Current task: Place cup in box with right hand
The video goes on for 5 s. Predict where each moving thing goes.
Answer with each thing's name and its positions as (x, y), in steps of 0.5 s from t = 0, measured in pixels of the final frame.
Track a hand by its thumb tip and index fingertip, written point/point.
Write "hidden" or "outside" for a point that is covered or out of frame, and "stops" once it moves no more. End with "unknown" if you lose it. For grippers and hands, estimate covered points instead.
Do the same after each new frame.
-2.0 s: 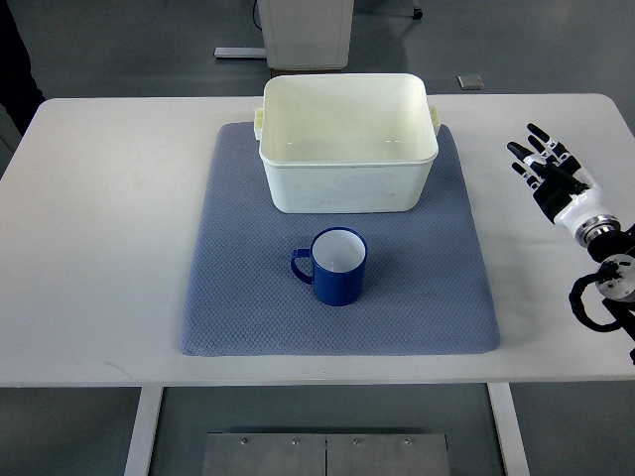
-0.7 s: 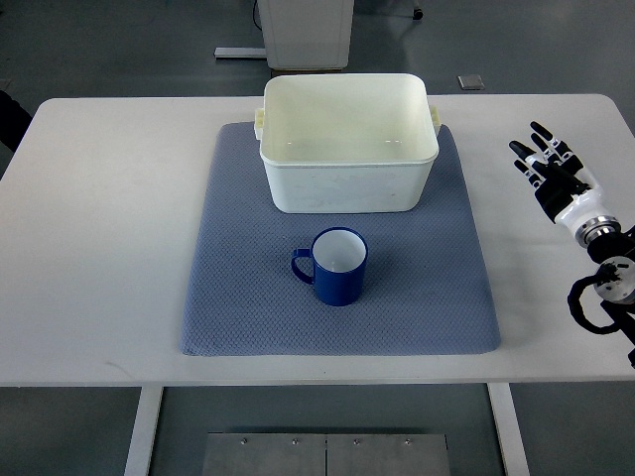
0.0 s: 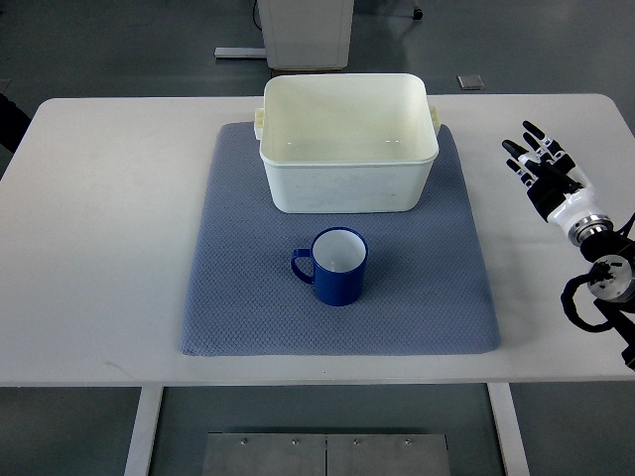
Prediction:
right robot hand: (504, 142)/(525, 122) (512, 125)/(533, 104) (513, 128)/(532, 106) (526, 137)/(540, 108) (531, 212)/(544, 158) (475, 273)/(491, 204) (417, 282)/(437, 207) (383, 285)/(404, 209) (363, 287)/(384, 210) (350, 289)/(370, 212) (335, 289)/(355, 212)

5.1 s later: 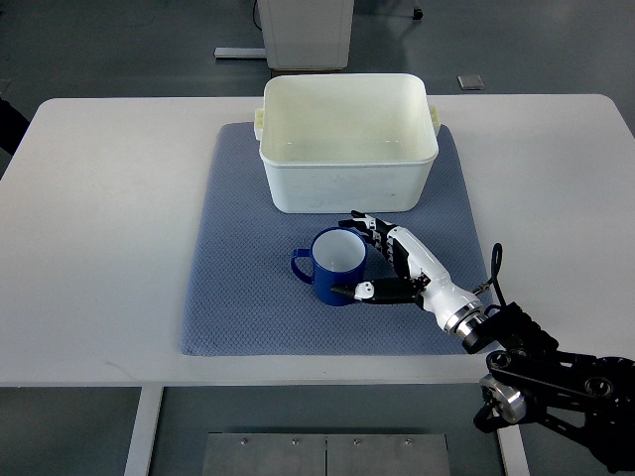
blue mug with white interior: (335, 266) (335, 266) (335, 266) (331, 263) (328, 259) (339, 253) (356, 231) (347, 170) (325, 109) (320, 88) (342, 84)
right robot hand: (332, 289)/(352, 212) (323, 290)/(342, 214) (314, 293)/(332, 215) (308, 282)/(327, 218) (304, 274)/(323, 218) (315, 268)/(334, 212) (330, 246)/(350, 188) (318, 185)/(341, 124) (295, 120)/(324, 61) (292, 95)/(321, 45) (316, 87)/(345, 44)

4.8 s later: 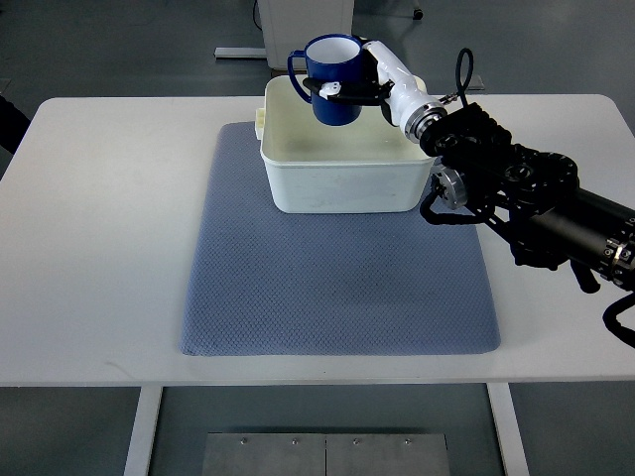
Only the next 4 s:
blue mug with white interior: (330, 78) (357, 92) (369, 95) (383, 152) (384, 157) stops
right robot hand: (304, 81)/(332, 37) (333, 94)/(360, 53) (343, 95)/(373, 56) (346, 98)/(368, 51) (340, 90)/(361, 40) (345, 90)/(367, 42) (429, 70)/(454, 34) (479, 104)/(501, 78) (501, 128)/(522, 107)

